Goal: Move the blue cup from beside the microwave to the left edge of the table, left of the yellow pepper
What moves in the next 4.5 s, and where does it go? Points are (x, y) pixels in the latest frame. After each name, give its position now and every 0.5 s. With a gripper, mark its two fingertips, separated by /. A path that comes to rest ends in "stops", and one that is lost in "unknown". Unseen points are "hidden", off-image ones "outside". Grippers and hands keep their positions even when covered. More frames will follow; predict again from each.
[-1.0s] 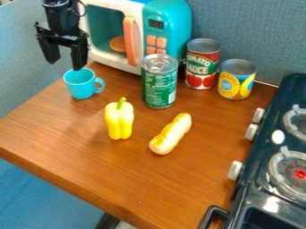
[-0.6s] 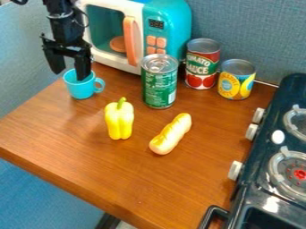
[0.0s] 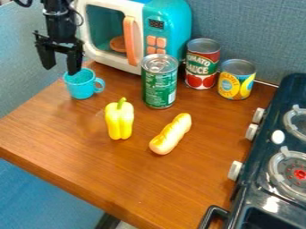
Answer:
blue cup: (83, 84) (83, 84) (80, 84) (77, 85) (79, 87) (40, 103) (31, 123) (32, 122) (36, 123) (36, 123)
black robot gripper: (49, 68)/(72, 75) (48, 75)/(70, 81) (51, 81)/(70, 86) (57, 86)/(66, 88) (60, 88)/(68, 89) (19, 105)/(29, 106) (10, 124)/(21, 126) (11, 118)/(24, 120) (7, 93)/(29, 98) (53, 62)/(76, 68)

